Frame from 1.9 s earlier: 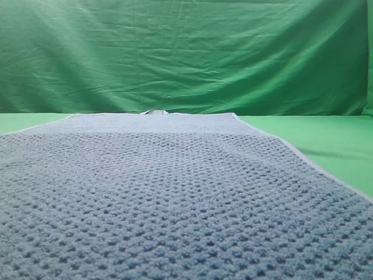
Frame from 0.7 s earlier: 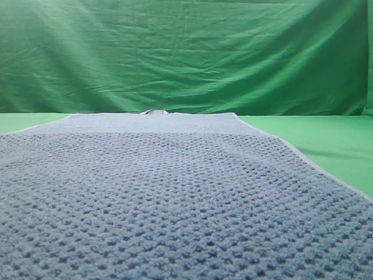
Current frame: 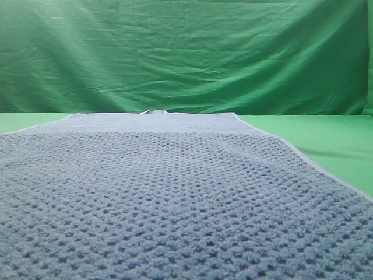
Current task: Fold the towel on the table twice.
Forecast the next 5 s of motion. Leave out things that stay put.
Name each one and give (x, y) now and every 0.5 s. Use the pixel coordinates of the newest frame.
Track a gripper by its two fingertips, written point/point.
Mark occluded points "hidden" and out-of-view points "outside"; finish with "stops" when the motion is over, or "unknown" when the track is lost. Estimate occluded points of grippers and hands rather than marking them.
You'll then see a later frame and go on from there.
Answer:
left gripper: outside outside outside outside outside outside outside (24, 111)/(0, 117) (29, 121)/(0, 127) (34, 133)/(0, 137) (33, 132)/(4, 136)
right gripper: outside outside outside outside outside (320, 11)/(326, 13) (286, 61)/(293, 63) (244, 111)/(284, 116) (231, 127)/(287, 134) (232, 132)/(284, 138) (240, 133)/(280, 138)

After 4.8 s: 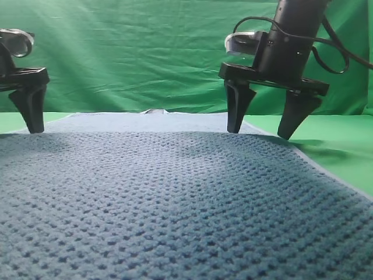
blue textured towel: (175, 190) (175, 189) (171, 166) (161, 111) (152, 55) (166, 52) (181, 50) (185, 52) (186, 55) (183, 58) (184, 61)
left gripper: (37, 133)/(0, 138) (28, 130)/(9, 133) (23, 129)/(15, 130) outside outside outside outside outside outside outside outside
right gripper: (233, 132)/(284, 139) (250, 133)/(274, 136) (260, 134)/(268, 134) outside outside outside outside outside outside outside outside

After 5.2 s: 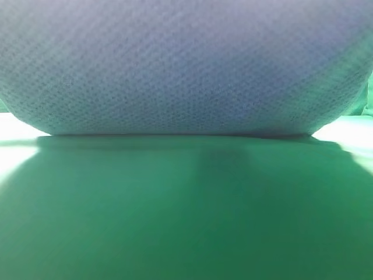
blue textured towel: (185, 62) (186, 68) (186, 87) (188, 98) (189, 114) (187, 128) (184, 135) stops
left gripper: outside outside outside (46, 36)/(40, 40) (58, 70)/(52, 73) (80, 91)/(68, 96) (93, 78)/(58, 92) outside outside outside outside
right gripper: outside outside outside (351, 34)/(356, 38) (329, 61)/(334, 64) (316, 94)/(329, 97) (308, 92)/(343, 91) outside outside outside outside

